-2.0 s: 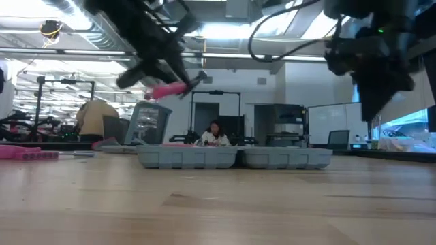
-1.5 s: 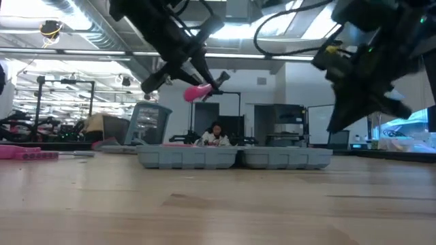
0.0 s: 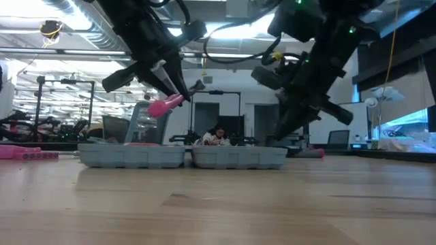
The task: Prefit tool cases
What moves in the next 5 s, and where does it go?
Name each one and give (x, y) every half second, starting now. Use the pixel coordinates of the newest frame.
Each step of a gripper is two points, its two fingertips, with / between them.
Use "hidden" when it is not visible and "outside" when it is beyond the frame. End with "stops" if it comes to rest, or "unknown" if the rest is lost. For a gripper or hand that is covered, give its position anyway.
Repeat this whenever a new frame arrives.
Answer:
pink-handled hammer: (174, 101) (169, 104) (177, 105) (196, 127) (199, 134) (201, 138) (203, 144) (221, 144) (244, 145) stops
grey plastic tool case: (183, 157) (166, 157) (154, 156) (154, 156) (154, 156) (154, 156) (154, 156) (175, 157) (201, 159) (203, 159) (205, 159)
robot's left gripper: (185, 102)/(187, 101) (179, 106)/(181, 105) (185, 109)/(187, 108) (205, 132)/(207, 130) (204, 134)/(206, 133) (197, 138)/(204, 133) (180, 115)/(182, 115) (131, 151)/(131, 151) (157, 160)/(157, 160) (160, 159)/(160, 159) (161, 159)/(161, 159)
robot's right gripper: (277, 139)/(277, 139) (258, 153)/(258, 153) (260, 138)/(260, 138) (279, 106)/(279, 106) (280, 107)/(280, 107) (281, 107)/(281, 107) (276, 102)/(276, 102) (226, 122)/(226, 122) (230, 129)/(230, 129) (244, 149)/(244, 149) (240, 127)/(240, 127)

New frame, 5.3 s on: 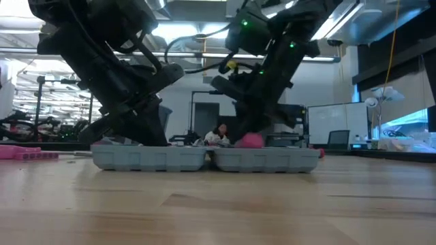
pink-handled hammer: (245, 142) (244, 145) (240, 148) (240, 147) (252, 148) (264, 148) (282, 149) (301, 150) (308, 150) stops
grey plastic tool case: (206, 159) (206, 159) (204, 159) (206, 159) (220, 159) (234, 160) (260, 161) (286, 163) (295, 163) (292, 162) (291, 162)
robot's left gripper: (163, 158)/(163, 158) (164, 156)/(164, 156) (164, 156)/(164, 156) (165, 155)/(165, 155) (165, 153)/(165, 153) (187, 160)/(187, 160) (222, 161)/(222, 161) (223, 166)/(223, 166) (222, 165)/(222, 165) stops
robot's right gripper: (234, 148)/(235, 148) (234, 126)/(234, 126) (236, 167)/(236, 167) (236, 115)/(236, 115) (244, 164)/(244, 164) (263, 114)/(263, 114) (312, 131)/(312, 131) (314, 134)/(314, 134) (314, 144)/(314, 144) (297, 159)/(297, 159) (286, 111)/(286, 111)

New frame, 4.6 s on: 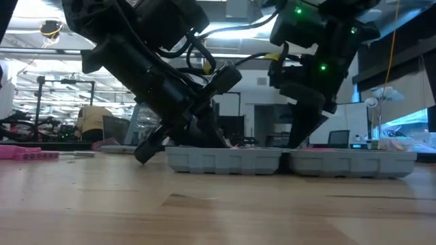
pink-handled hammer: (308, 150) (311, 149) (313, 148) (313, 148) (317, 149) (313, 150) (309, 147) stops
robot's left gripper: (221, 164)/(221, 164) (222, 162)/(222, 162) (220, 162)/(220, 162) (220, 161)/(220, 161) (220, 161)/(220, 161) (220, 161)/(220, 161) (227, 124)/(227, 124) (161, 65)/(169, 55) (58, 96)/(51, 90) (49, 132)/(58, 131) (27, 142)/(34, 144)
robot's right gripper: (296, 155)/(296, 155) (292, 133)/(292, 133) (290, 113)/(290, 113) (296, 160)/(296, 160) (299, 126)/(299, 126) (292, 123)/(292, 123) (287, 67)/(287, 67) (288, 61)/(288, 61) (264, 63)/(264, 63) (255, 72)/(255, 72) (253, 76)/(253, 76)

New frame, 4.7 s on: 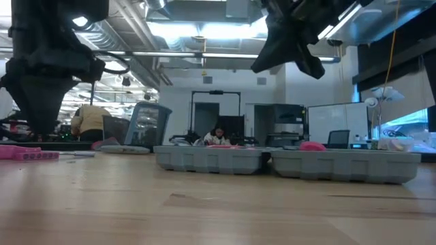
pink bit holder: (37, 156) (40, 156) (43, 157) (46, 157) (74, 158) (74, 158) (74, 158) (85, 157) (95, 158) (102, 160) (102, 160)
pink-handled screwdriver: (33, 152) (33, 152) (34, 152) (35, 152) (31, 152) (30, 152) (31, 152) (37, 152) (42, 152) (46, 152) (46, 152)
robot's left gripper: (41, 133)/(50, 133) (15, 150)/(23, 152) (42, 155)/(50, 157) (43, 158)/(55, 156) (100, 132)/(111, 119) (95, 127)/(102, 118) (67, 137)/(70, 136) (63, 158)/(63, 158) (108, 161)/(108, 161) (131, 135)/(131, 135) (124, 163)/(124, 163)

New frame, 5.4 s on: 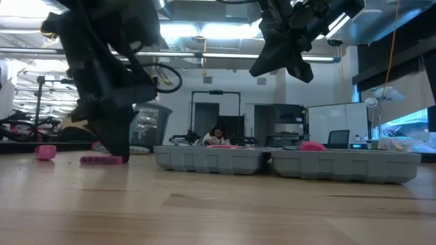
pink bit holder: (101, 160) (72, 163) (72, 163) (72, 163) (72, 163) (72, 163) (81, 164) (94, 164) stops
robot's left gripper: (121, 165)/(121, 165) (66, 165)/(66, 165) (56, 114)/(56, 114) (45, 148)/(45, 148) (60, 159)/(60, 159) (64, 165)/(64, 165) (60, 166)/(60, 166) (83, 163)/(83, 163) (38, 159)/(38, 159) outside outside
robot's right gripper: (253, 76)/(253, 76) (253, 76)/(253, 76) (246, 61)/(246, 61) (245, 62)/(245, 62) (242, 57)/(242, 57) (241, 57)/(241, 57) (241, 57)/(241, 57) (241, 54)/(241, 54) (232, 34)/(232, 34) (162, 34)/(163, 43) (117, 70)/(132, 79)

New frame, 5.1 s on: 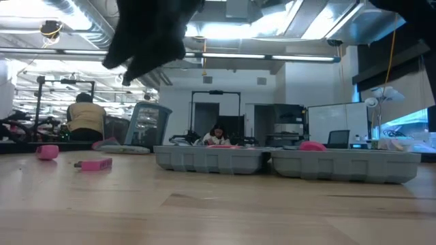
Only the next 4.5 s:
robot's right gripper: (114, 69)/(131, 80) (100, 110)/(111, 111) (95, 156)/(106, 150) (89, 153)/(101, 146) (87, 165)/(100, 154) (87, 139)/(101, 133) (95, 153)/(109, 149) (87, 141)/(106, 141) (79, 147)/(106, 150) (88, 158)/(114, 157)

